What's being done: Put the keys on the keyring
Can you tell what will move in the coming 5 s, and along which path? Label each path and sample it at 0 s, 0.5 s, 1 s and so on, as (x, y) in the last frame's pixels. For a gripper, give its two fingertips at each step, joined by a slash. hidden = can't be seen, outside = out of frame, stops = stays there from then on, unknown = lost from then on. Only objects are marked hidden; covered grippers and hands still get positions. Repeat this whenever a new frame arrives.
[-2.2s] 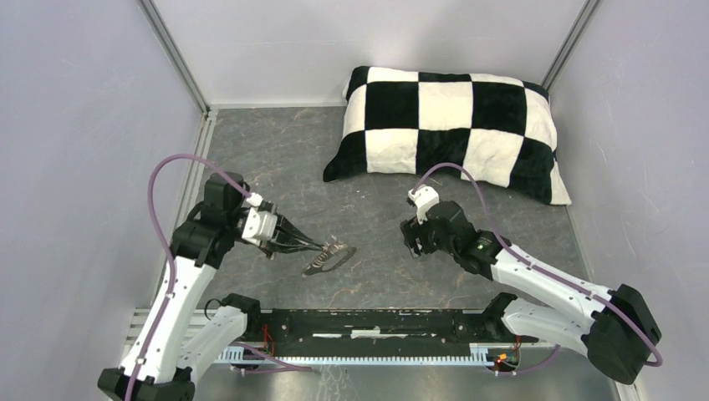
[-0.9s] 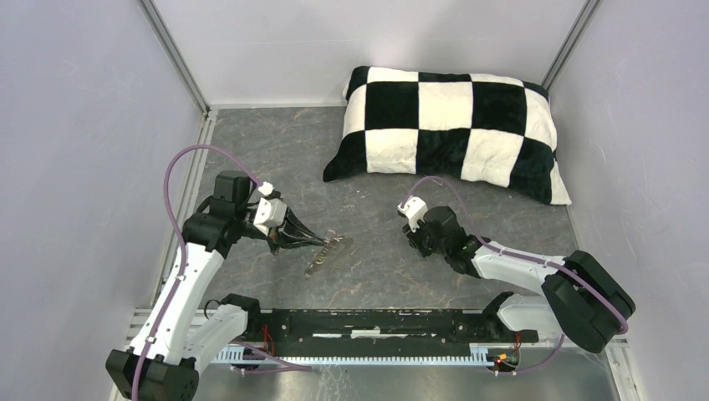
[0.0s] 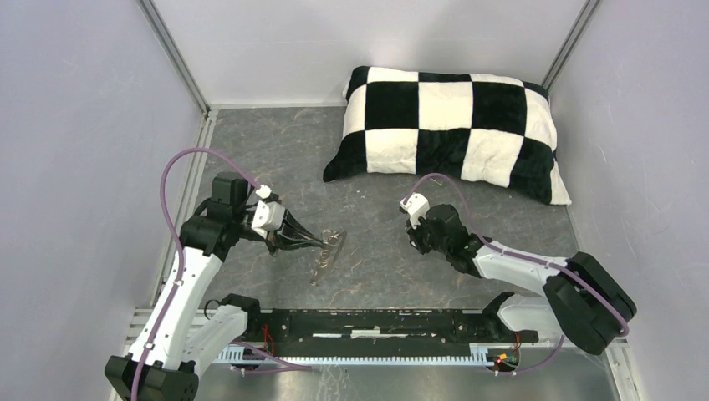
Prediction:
key with black tag: (413, 244) (416, 246) (418, 254) hidden (413, 245) (414, 251) (412, 253) (398, 243) (393, 238) (394, 238) (385, 241)
robot's right gripper: (410, 235)/(410, 235) (404, 230)/(411, 222) (408, 244)/(419, 235) (411, 238)/(414, 236) (405, 232)/(405, 232) (406, 233)/(414, 224) (404, 249)/(417, 239) (387, 256)/(396, 248) (391, 236)/(402, 228) (401, 235)/(410, 227) (391, 239)/(400, 230)

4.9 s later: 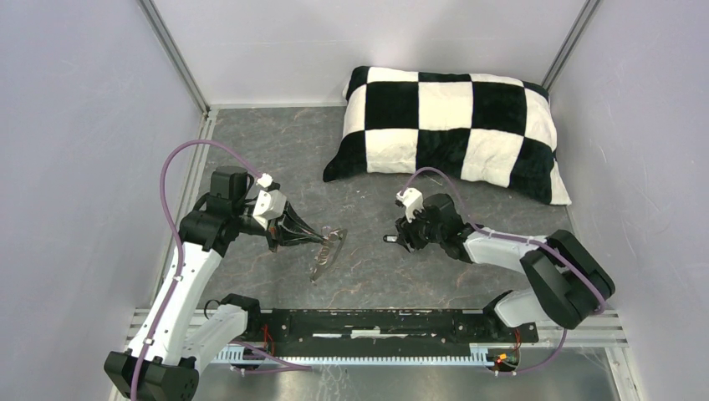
key with black tag: (392, 238) (365, 248) (364, 248) (363, 248) (361, 248) (360, 247) (359, 245) (359, 244) (358, 244) (358, 247) (363, 251)
robot's left gripper: (324, 240)/(324, 240) (323, 239)/(323, 239) (323, 238)/(323, 238) (322, 236)/(322, 236) (320, 236)/(320, 236) (316, 226)/(316, 226) stops
robot's right gripper: (397, 241)/(406, 232) (370, 252)/(378, 242) (379, 252)/(387, 241) (370, 261)/(378, 248) (368, 252)/(372, 246) (362, 252)/(371, 242) (365, 249)/(368, 246) (368, 246)/(368, 246) (358, 248)/(367, 241) (363, 244)/(363, 244) (368, 247)/(368, 247)

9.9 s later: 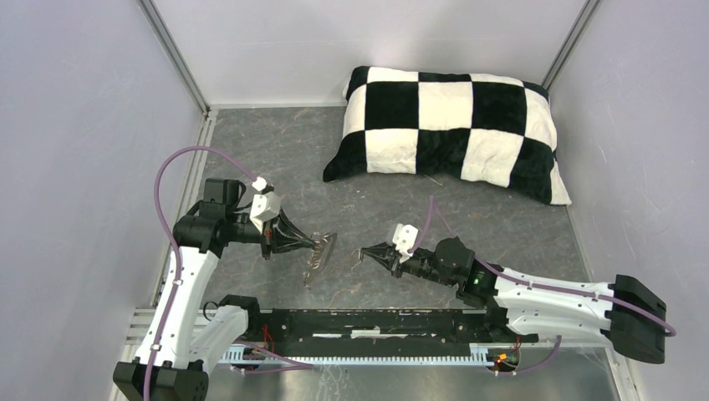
key with black tag: (359, 257) (346, 251) (333, 245) (328, 244) (327, 247) (325, 251) (323, 255) (326, 254) stops
robot's right gripper: (361, 250)/(361, 250) (346, 236)/(346, 236) (333, 239)/(333, 239) (328, 236)/(328, 236) (330, 236)/(330, 236) (329, 254)/(329, 254) (319, 246)/(319, 246) (330, 243)/(330, 243) stops

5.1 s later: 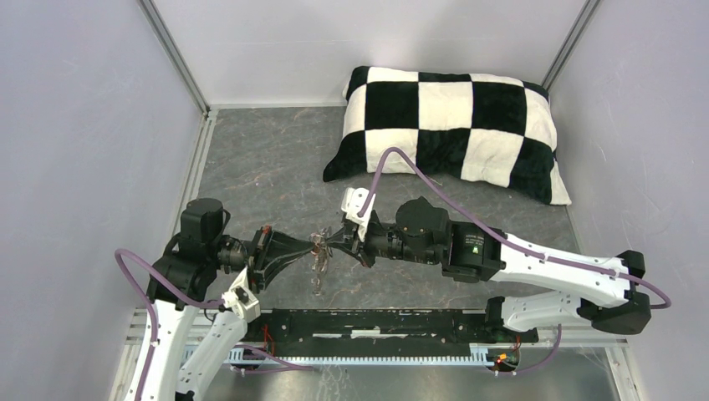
metal keyring holder plate with rings: (320, 258) (320, 260) (318, 259) (316, 261) (313, 258) (313, 252) (314, 246) (316, 241) (318, 236) (318, 240) (317, 242)
key with black tag: (329, 249) (327, 253) (322, 256) (320, 258) (317, 258) (320, 254) (322, 251) (323, 247) stops
robot's left gripper: (315, 247)/(315, 247) (315, 248)/(315, 248) (314, 246)/(314, 246) (314, 246)/(314, 246) (312, 244)/(312, 244) (316, 234)/(316, 234) (318, 230)/(318, 230) stops
robot's right gripper: (327, 239)/(327, 239) (325, 242)/(325, 242) (322, 247)/(322, 247) (315, 248)/(315, 248) (311, 242)/(311, 242) (312, 225)/(312, 225) (315, 219)/(318, 216) (348, 227)/(357, 213) (337, 246)/(343, 233) (337, 228)/(339, 224) (332, 228)/(335, 224)

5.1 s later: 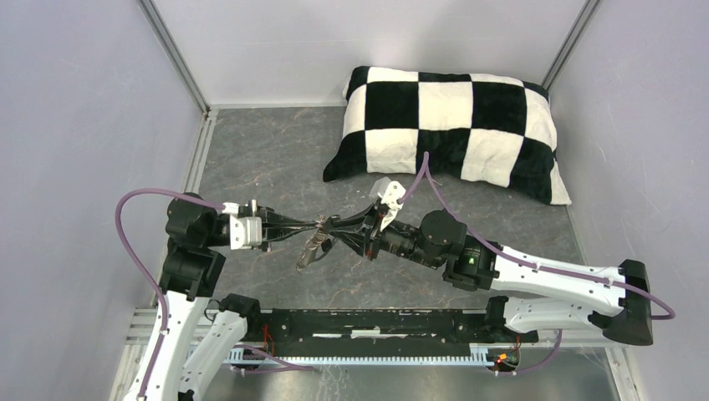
key with black tag: (326, 245) (319, 245) (320, 244) (321, 244) (322, 243) (324, 240) (323, 239) (323, 240) (327, 239) (335, 233) (343, 228)
robot's right gripper: (330, 229)/(333, 224) (323, 230)/(325, 225) (319, 226)/(321, 221) (318, 229)/(320, 224) (337, 239)/(344, 221) (321, 255)/(327, 238) (320, 249)/(325, 239) (321, 246)/(330, 232) (321, 243)/(326, 235) (336, 232)/(336, 232) (351, 225)/(351, 225)

